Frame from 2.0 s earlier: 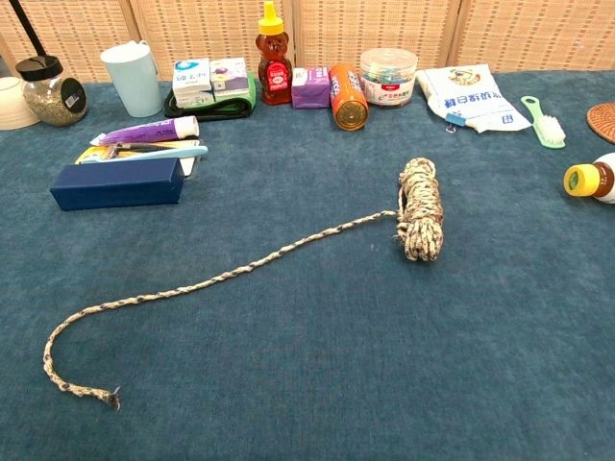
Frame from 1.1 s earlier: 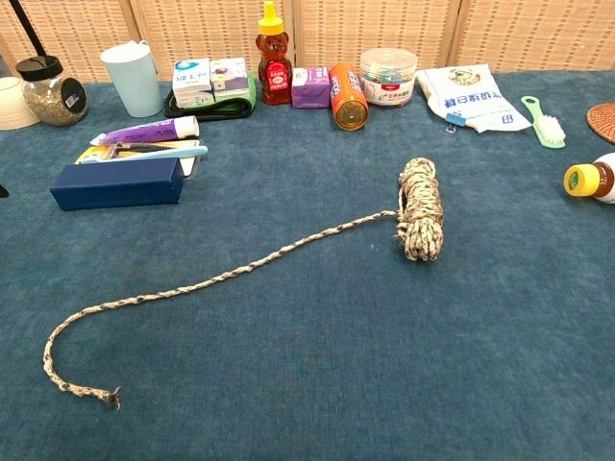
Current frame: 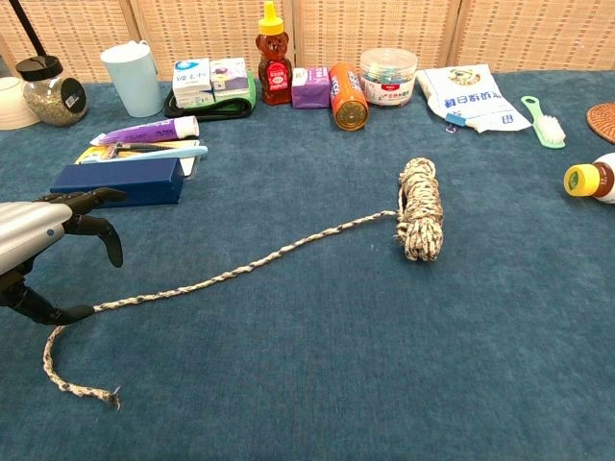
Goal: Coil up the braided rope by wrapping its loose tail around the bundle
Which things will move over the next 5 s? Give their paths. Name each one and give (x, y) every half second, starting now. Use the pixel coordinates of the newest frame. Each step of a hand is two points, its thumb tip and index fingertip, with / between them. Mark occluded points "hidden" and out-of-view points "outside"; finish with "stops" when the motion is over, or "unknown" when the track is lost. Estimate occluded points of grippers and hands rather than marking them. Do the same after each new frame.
left robot hand: (93, 310)/(118, 265) (110, 313)/(128, 279) (114, 308)/(123, 289) (111, 302)/(117, 289) (111, 301)/(114, 294) (109, 296)/(113, 290) (105, 285)/(111, 280) (98, 259)/(103, 255) (86, 193)/(91, 188) (81, 135)/(85, 131) (81, 129)/(86, 125)
right robot hand: outside outside outside outside outside outside outside outside outside (590, 233)/(500, 119) (535, 216)/(442, 129)

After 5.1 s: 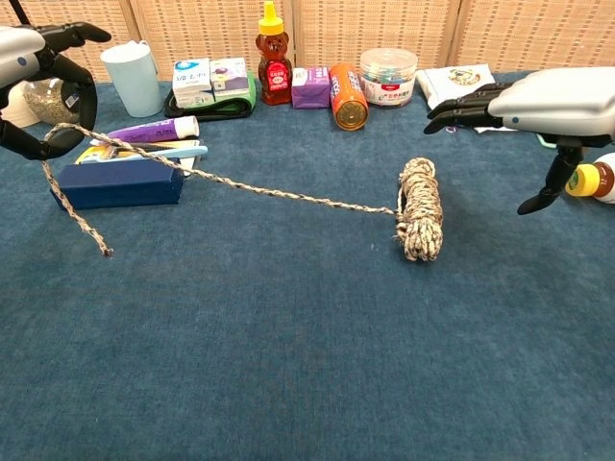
braided rope bundle: (419, 210) (419, 210) (419, 210) (421, 212) (419, 205) (412, 186) (386, 163) (364, 120) (362, 80) (344, 119) (341, 162)
left robot hand: (82, 133)/(86, 129) (95, 146)/(100, 141) (92, 149)/(97, 144) (87, 141)/(93, 136) (87, 140)/(92, 135) (91, 123)/(96, 118) (107, 75)/(112, 69) (134, 96)/(140, 91) (169, 108)/(175, 103) (196, 48)/(202, 41) outside
right robot hand: (519, 211)/(425, 132) (475, 214)/(389, 150) (450, 230)/(381, 187) (437, 221)/(406, 204) (432, 212)/(419, 188) (422, 203)/(413, 170) (396, 186)/(398, 146) (367, 150)/(381, 100) (360, 109)/(383, 70) (344, 145)/(365, 106) (347, 187)/(359, 148)

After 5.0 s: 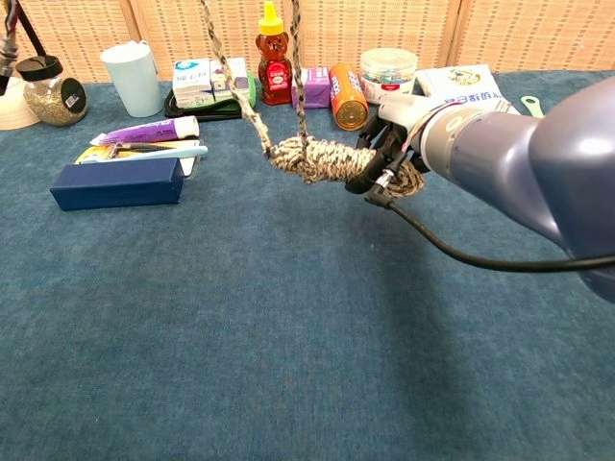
braided rope bundle: (341, 162) (339, 195) (317, 214) (301, 136) (314, 57) (365, 13) (392, 0) (411, 7) (402, 33) (382, 75) (352, 128)
left robot hand: outside outside (306, 0)/(322, 0) (271, 40)/(275, 34) (251, 110)/(259, 100) (244, 130)/(250, 122) (248, 145)/(255, 140) (252, 134)/(257, 130) (270, 122)/(276, 118) (301, 85)/(306, 81) (317, 66)/(325, 59)
right robot hand: (347, 187)/(359, 148) (345, 218)/(353, 175) (328, 242)/(332, 192) (305, 178)/(321, 120) (307, 93)/(338, 50) (336, 31)/(365, 0) (369, 12)/(391, 0) (391, 26)/(416, 0) (395, 58)/(422, 22) (382, 99)/(406, 58) (355, 154)/(372, 105)

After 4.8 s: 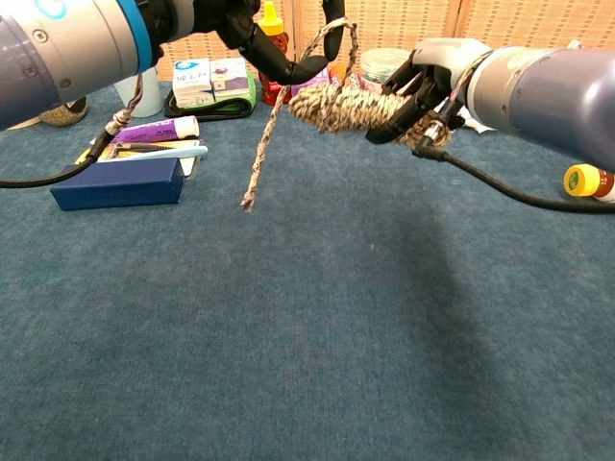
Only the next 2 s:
braided rope bundle: (363, 111) (334, 153) (329, 156) (335, 151) (357, 117)
left robot hand: (325, 61)/(331, 57) (306, 73)/(317, 63) (304, 90)/(319, 79) (302, 104)/(337, 19) (261, 135)/(309, 48)
right robot hand: (366, 136)/(384, 91) (339, 180)/(355, 126) (333, 186)/(344, 129) (339, 182)/(353, 124) (361, 147)/(377, 93)

